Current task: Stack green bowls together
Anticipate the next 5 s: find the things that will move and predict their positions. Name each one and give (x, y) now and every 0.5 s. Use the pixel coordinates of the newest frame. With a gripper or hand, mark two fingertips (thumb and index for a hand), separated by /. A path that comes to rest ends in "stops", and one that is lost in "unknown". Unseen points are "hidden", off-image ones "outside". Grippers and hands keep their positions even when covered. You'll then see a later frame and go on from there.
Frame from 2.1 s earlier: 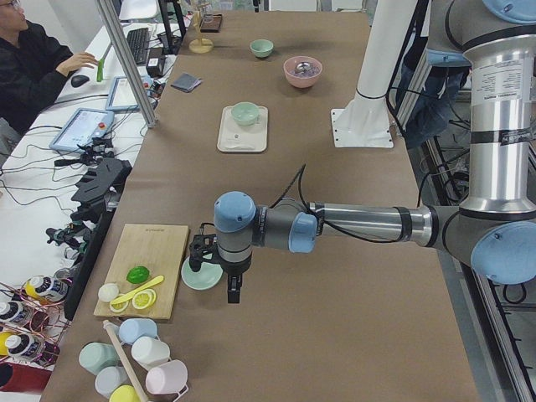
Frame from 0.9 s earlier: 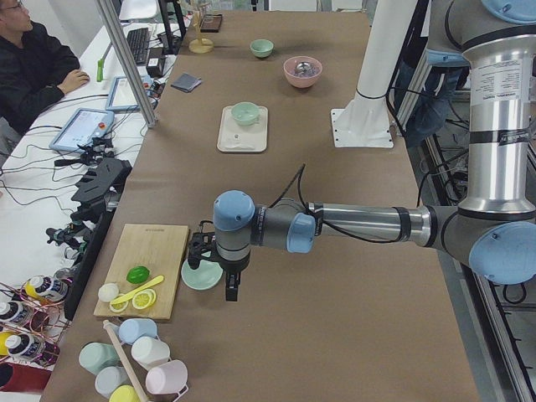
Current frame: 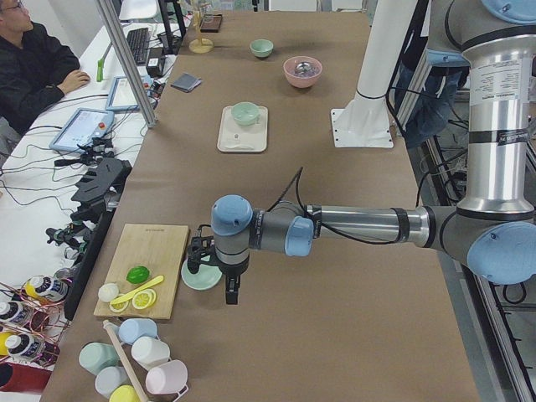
green bowl: (202, 272) (202, 272) (202, 272) (202, 272) (202, 272) (202, 272) (202, 272) (195, 235) (188, 198) (184, 164) (193, 148)
hand on the left: outside (94, 43)/(101, 44) (101, 40)/(110, 40) (113, 37)/(125, 33) (116, 36)/(129, 33) (117, 37)/(130, 33) (118, 37)/(131, 34) (124, 37)/(136, 35) (129, 37)/(140, 35) (129, 36)/(137, 34) (91, 33)/(94, 28)
robot's left gripper: (233, 299)/(235, 269) (228, 299)/(232, 269) (207, 303)/(211, 273) (190, 291)/(196, 263) (197, 292)/(202, 267) (203, 303)/(207, 278) (207, 296)/(208, 286) (198, 274)/(198, 272) (181, 221)/(181, 220) (190, 181)/(190, 179) (209, 151)/(209, 150)
robot's right gripper: (257, 13)/(258, 5) (257, 13)/(258, 5) (255, 13)/(257, 6) (254, 13)/(256, 6) (253, 13)/(255, 6) (253, 13)/(255, 5) (253, 13)/(255, 5) (253, 13)/(255, 5) (254, 17)/(256, 9) (257, 36)/(257, 29) (259, 43)/(258, 37)

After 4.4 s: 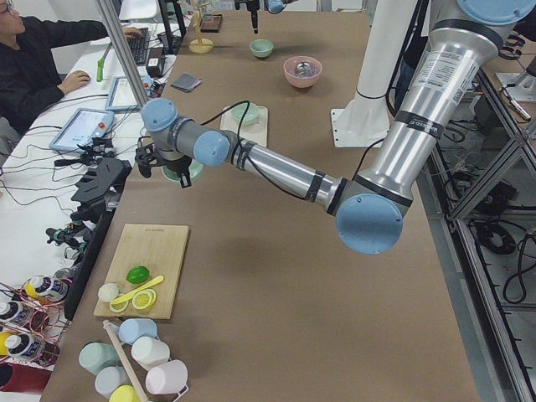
green bowl: (183, 167) (191, 150) (200, 133) (209, 118) (217, 111) (226, 108) (236, 106) (245, 105) (245, 107) stops
green bowl: (261, 49) (261, 49) (261, 49) (261, 48) (258, 47) (254, 45) (249, 42) (245, 40) stops
hand on the left: (134, 37)/(143, 35) (96, 33)/(100, 29) (59, 30)/(58, 23) (27, 27)/(21, 19) (31, 29)/(25, 20) (31, 29)/(25, 19) (31, 28)/(24, 18) stops
robot's left gripper: (187, 186)/(187, 185) (207, 154)/(207, 153) (215, 138)/(215, 137) (219, 131)/(219, 130) (226, 122)/(225, 122) (236, 118)/(235, 118) (247, 116)/(247, 115) (248, 114)/(248, 114) (247, 115)/(247, 114) (247, 115)/(247, 114) (243, 120)/(243, 109)
robot's right gripper: (257, 34)/(257, 26) (259, 43)/(258, 36) (262, 46)/(261, 39) (261, 46)/(261, 44) (259, 43)/(259, 43) (251, 37)/(251, 37) (247, 36)/(247, 36) stops

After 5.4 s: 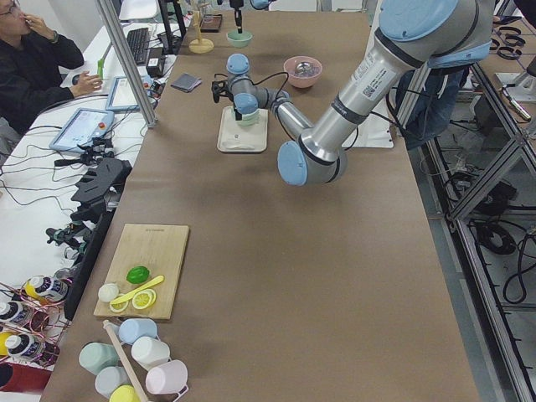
green bowl: (240, 39) (239, 54) (238, 69) (239, 80) (241, 90) (243, 100) (244, 105) stops
robot's left gripper: (235, 120)/(234, 103) (224, 135)/(221, 116) (218, 141)/(216, 121) (217, 142)/(215, 122) (217, 142)/(215, 122) (217, 143)/(215, 123) (217, 143)/(215, 123) (215, 144)/(213, 124) (194, 170)/(194, 149) (175, 216)/(183, 192) (182, 243)/(189, 216)
robot's right gripper: (240, 35)/(240, 35) (234, 49)/(235, 49) (238, 66)/(239, 66) (239, 78)/(239, 78) (242, 92)/(242, 92) (244, 95)/(244, 95) (244, 97)/(245, 95) (239, 91)/(241, 87) (231, 66)/(236, 63) (228, 44)/(231, 38) (241, 17)/(241, 8)

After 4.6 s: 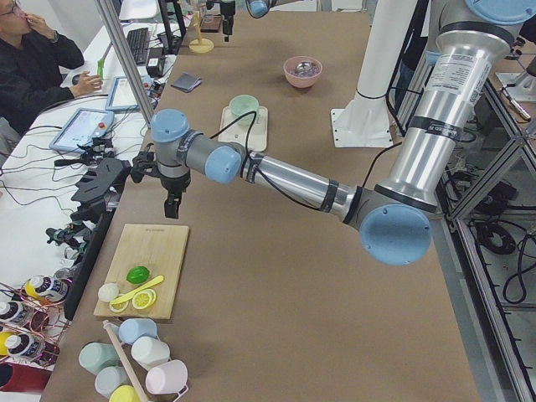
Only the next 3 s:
robot's left gripper: (174, 221)/(182, 196) (185, 247)/(192, 220) (210, 282)/(212, 253) (223, 302)/(222, 271) stops
robot's right gripper: (228, 39)/(231, 33) (243, 16)/(244, 7) (252, 11)/(254, 4) stops

